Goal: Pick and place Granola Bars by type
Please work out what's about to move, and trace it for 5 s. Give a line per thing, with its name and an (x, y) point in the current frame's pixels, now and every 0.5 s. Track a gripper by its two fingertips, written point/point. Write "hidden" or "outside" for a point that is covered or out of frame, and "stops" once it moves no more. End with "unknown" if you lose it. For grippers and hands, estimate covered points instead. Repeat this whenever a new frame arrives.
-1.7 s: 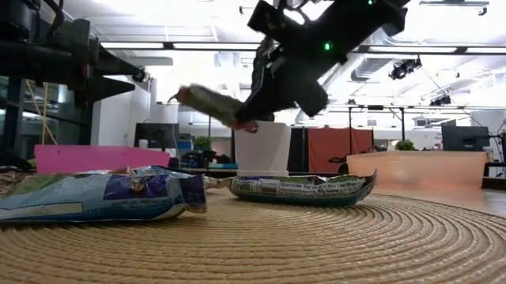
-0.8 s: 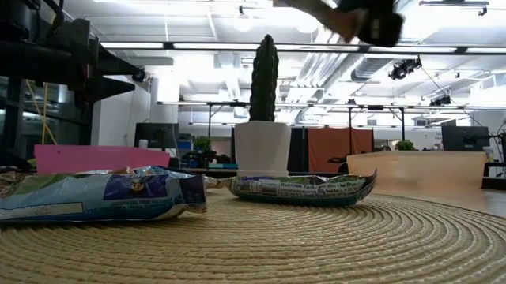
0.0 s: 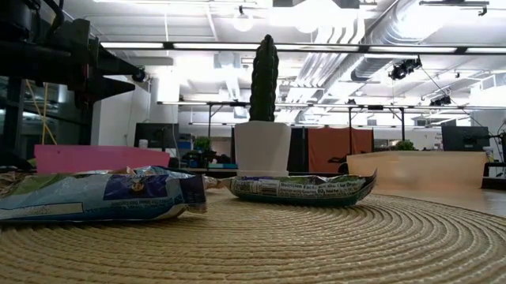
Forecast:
robot's right gripper: outside outside outside outside outside outside outside outside outside (181, 1)/(193, 26) (189, 51)/(185, 54)

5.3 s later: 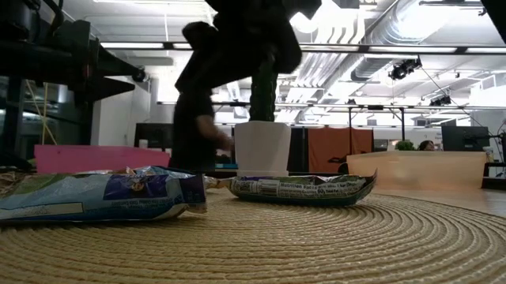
orange and blue Chewy granola bar: (172, 182) (172, 182) (172, 182) (172, 182) (172, 182) (172, 182) (169, 182) (166, 182) (160, 182) (155, 180) (162, 168)
blue and purple granola bar: (99, 196) (99, 196) (99, 196) (99, 196) (99, 196) (98, 197) (96, 198) (94, 198) (90, 198) stops
robot's right gripper: (190, 88)/(180, 85) (207, 141)/(188, 135) (204, 145)/(180, 138) (195, 165)/(168, 153) (188, 180)/(160, 166) (185, 173)/(161, 163) (192, 178)/(166, 169) (191, 182)/(165, 174) (182, 199)/(160, 192) (179, 197)/(164, 193) (181, 175)/(173, 174)

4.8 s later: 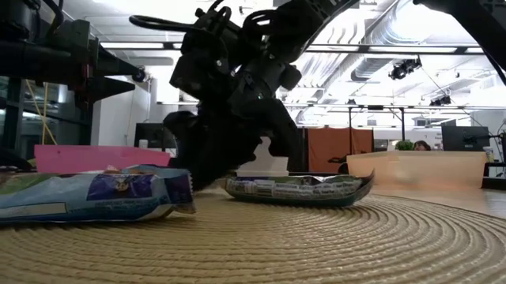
orange and blue Chewy granola bar: (158, 180) (168, 150) (171, 65) hidden hidden (414, 55) (417, 91) (420, 119) (421, 123) (406, 148) hidden
robot's right gripper: (181, 191)/(170, 187) (182, 155)/(177, 155) (189, 72)/(184, 81) outside outside (431, 44)/(431, 50) (405, 102)/(406, 101) (428, 119)/(431, 116) (421, 127)/(426, 125) (395, 150)/(400, 150) (385, 157)/(394, 157)

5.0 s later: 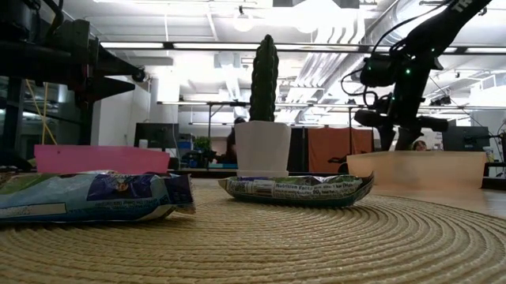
robot's left gripper: (135, 87)/(139, 72) (135, 87)/(139, 73) (135, 87)/(139, 73) (135, 87)/(139, 72) (135, 86)/(139, 72) (137, 84)/(137, 67) (136, 80)/(130, 54) (136, 79)/(131, 51) (104, 68)/(109, 41) (64, 118)/(89, 103) (71, 157)/(98, 149)
robot's right gripper: (385, 157)/(394, 157) (368, 152)/(379, 155) (350, 125)/(359, 129) (353, 105)/(362, 113) (353, 80)/(362, 93) (326, 35)/(334, 56) (329, 31)/(333, 51) (332, 28)/(335, 49) (326, 32)/(331, 52) (323, 37)/(327, 55) (345, 74)/(354, 84)

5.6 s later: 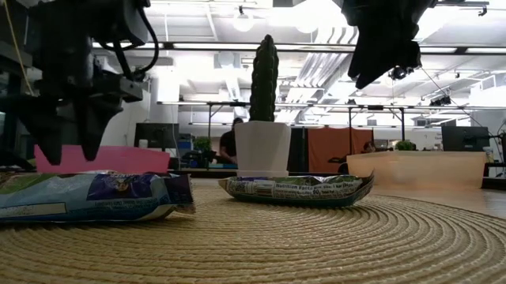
light blue granola bar with orange end: (95, 181) (95, 181) (95, 181) (116, 162) (137, 143) (201, 60) (234, 10) (237, 3) stops
robot's left gripper: (61, 167)/(94, 163) (63, 189)/(97, 188) (57, 195)/(83, 196) (57, 194)/(69, 195) (109, 166)/(118, 162) (227, 54)/(228, 42) (241, 14)/(241, 2) outside stops
robot's right gripper: (351, 78)/(358, 86) (352, 79)/(358, 86) (354, 80)/(360, 87) (354, 80)/(360, 87) (352, 77)/(357, 85) (303, 16)/(304, 33) outside outside outside outside outside

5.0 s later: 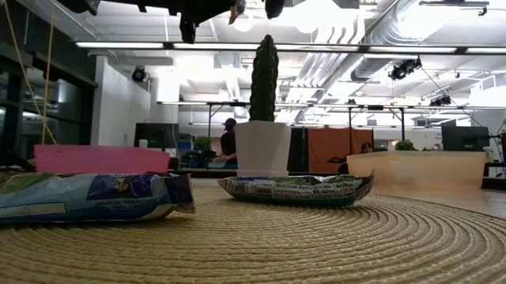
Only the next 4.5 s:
light blue granola bar with orange end: (238, 2) (238, 2) (239, 2) (239, 1) (238, 1) (240, 1) (265, 9) (321, 29) (378, 48) (398, 87)
robot's left gripper: outside outside outside outside outside (244, 2)/outside (240, 23)/(245, 1) (209, 81)/(223, 68) (206, 83)/(221, 71) (205, 85)/(219, 74)
robot's right gripper: outside outside outside outside outside outside outside (297, 6)/(299, 9) (366, 46)/(370, 47) (387, 101)/(391, 102)

